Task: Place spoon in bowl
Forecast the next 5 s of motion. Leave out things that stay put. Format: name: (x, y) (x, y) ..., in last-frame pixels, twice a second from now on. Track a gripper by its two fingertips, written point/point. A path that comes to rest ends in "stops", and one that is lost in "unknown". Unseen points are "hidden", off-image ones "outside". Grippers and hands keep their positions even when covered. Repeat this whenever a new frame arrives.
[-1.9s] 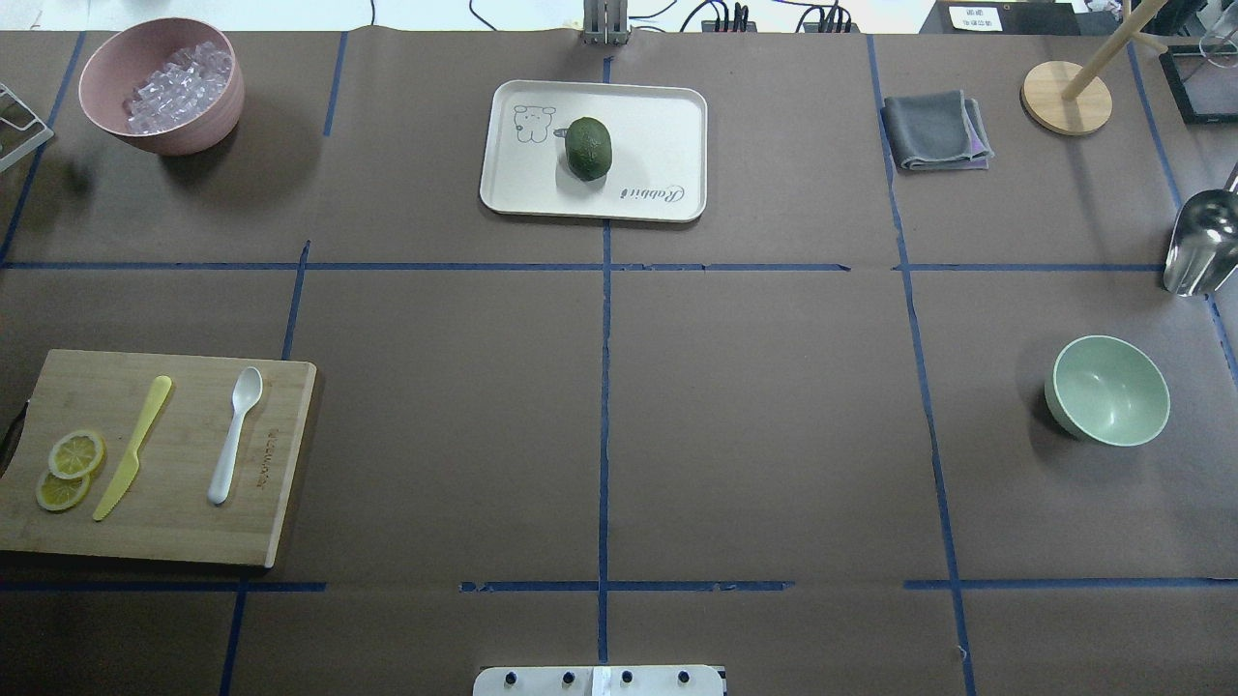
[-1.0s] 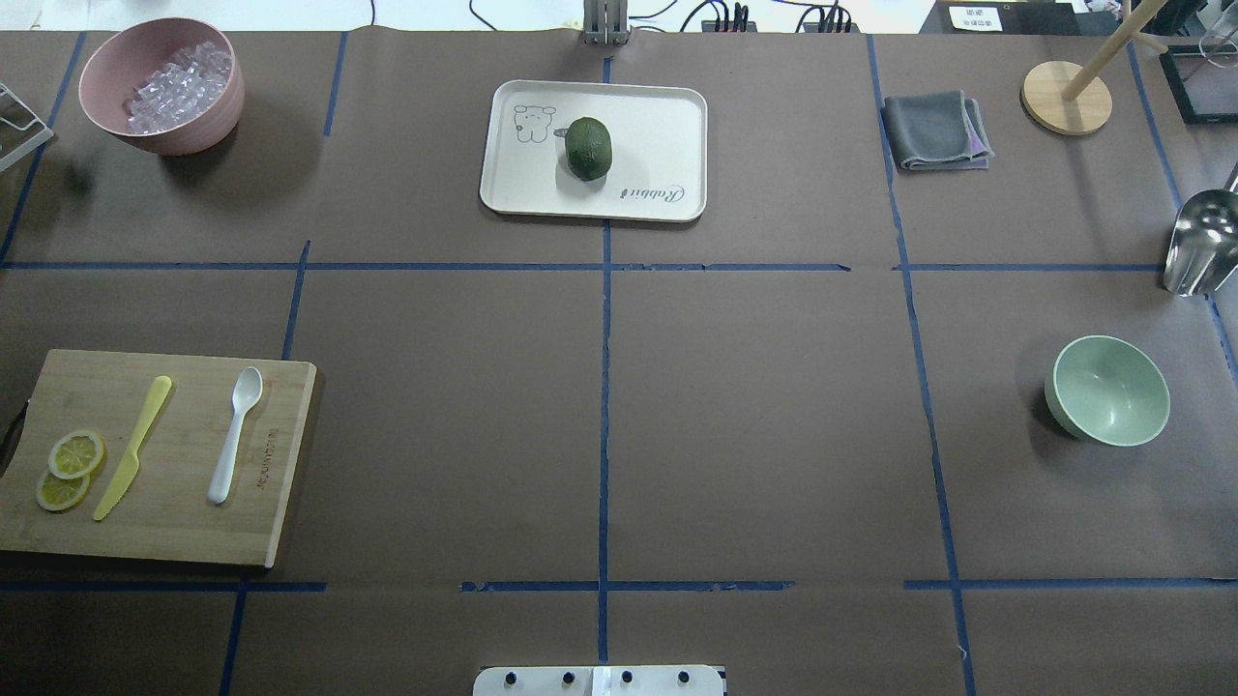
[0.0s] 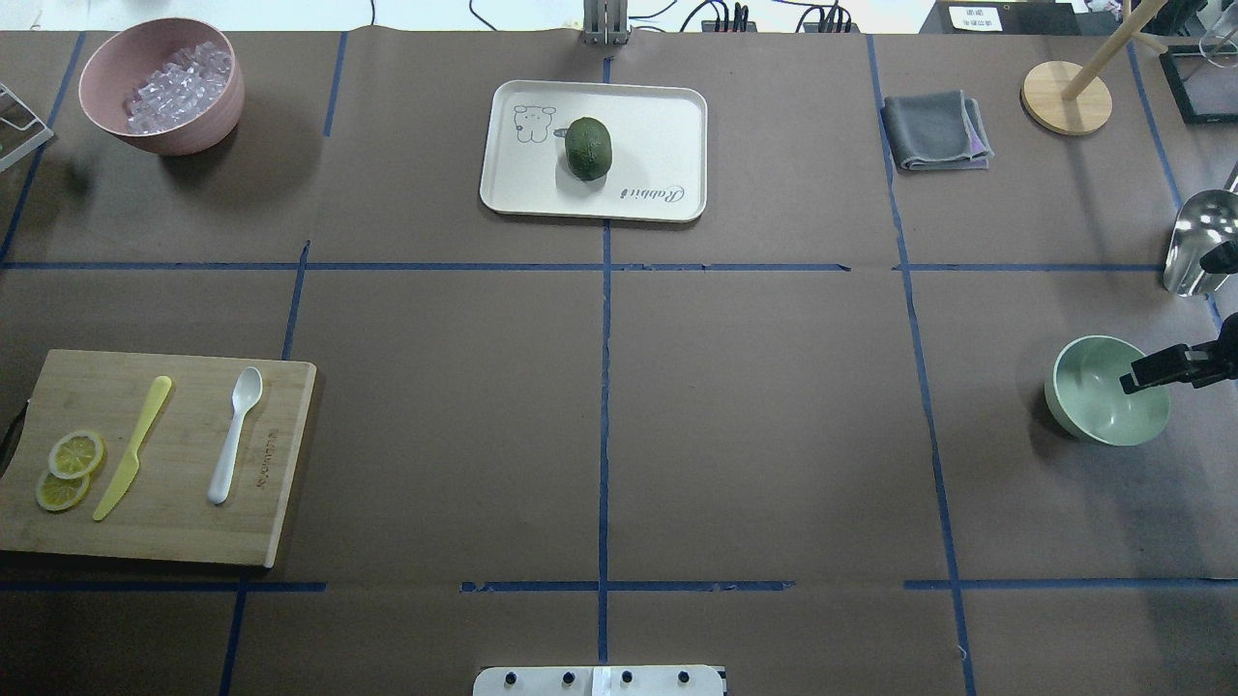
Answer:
green bowl: (1107, 391) (1107, 391) (1097, 391) (1047, 364) (872, 352) (712, 354) (606, 377) stops
robot's right gripper: (1126, 385)/(1191, 379) (1131, 399)/(1181, 394) (1150, 394)/(1154, 394) (1071, 358)/(1074, 359) (881, 348)/(884, 349) (724, 387)/(727, 388) (654, 397)/(657, 398) (635, 386)/(675, 401) (710, 326)/(785, 347) (950, 285)/(1028, 282) outside

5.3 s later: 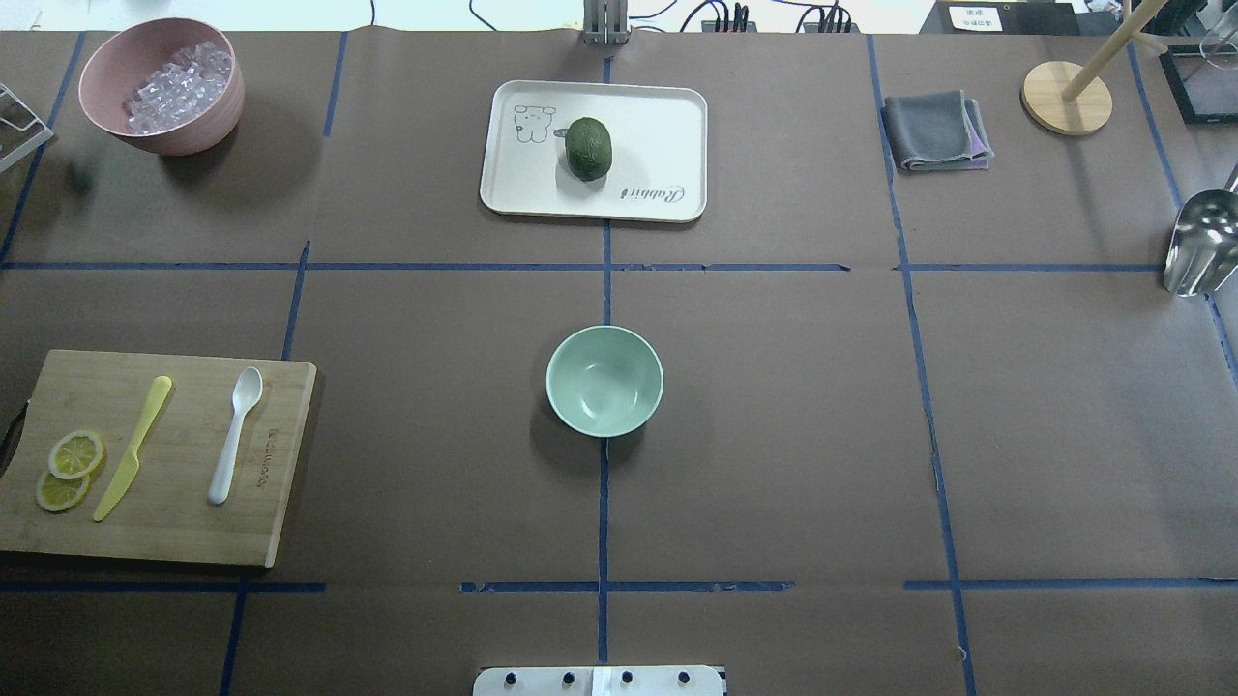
white plastic spoon: (234, 433) (234, 433) (234, 433) (234, 433) (234, 434) (233, 434) (231, 435) (229, 433) (288, 415) (406, 388) (494, 388)
robot's left gripper: outside (21, 252)/(98, 265) (145, 339)/(221, 345) (173, 405)/(245, 412) (186, 419)/(247, 427) (205, 422)/(248, 427) (216, 424)/(248, 429) (228, 427)/(239, 428) (278, 408)/(289, 410) (401, 376)/(412, 380) (533, 393)/(544, 397)

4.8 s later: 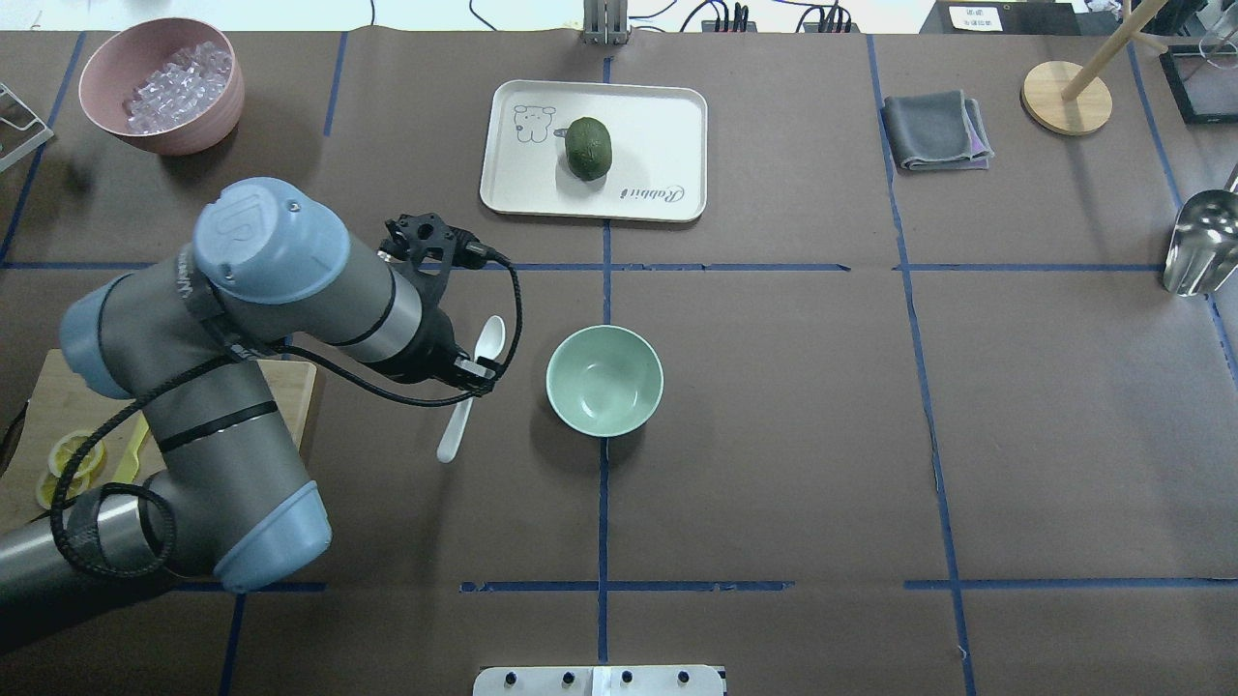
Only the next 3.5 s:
white plastic spoon: (470, 385) (521, 392) (571, 400) (601, 404) stops
robot's left gripper: (466, 381)/(477, 385) (583, 388)/(595, 392) (598, 391)/(610, 395) (581, 388)/(617, 401) (546, 364)/(616, 388) (387, 294)/(457, 323) (153, 204)/(232, 229) outside

